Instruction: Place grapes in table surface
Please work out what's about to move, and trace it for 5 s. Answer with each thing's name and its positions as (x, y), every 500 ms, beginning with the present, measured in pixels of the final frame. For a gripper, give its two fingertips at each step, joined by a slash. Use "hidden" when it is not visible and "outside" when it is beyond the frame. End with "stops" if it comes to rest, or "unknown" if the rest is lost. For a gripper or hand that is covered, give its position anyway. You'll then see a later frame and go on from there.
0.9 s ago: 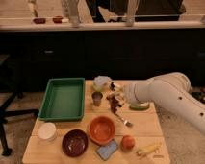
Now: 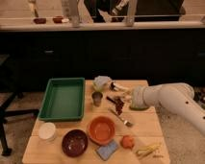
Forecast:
bunch of dark red grapes: (119, 105) (123, 108) (127, 110) (131, 109) (134, 108) (139, 109) (141, 110) stops
robot's right gripper: (122, 97)/(122, 95) (126, 100)/(126, 98) (131, 103)/(131, 101) (135, 102)/(135, 100) (139, 101)/(139, 100) (144, 102)/(144, 101) (147, 103)/(147, 101) (146, 103)/(146, 100) (146, 103)/(146, 100) (146, 103)/(146, 101) (146, 107)/(146, 97)

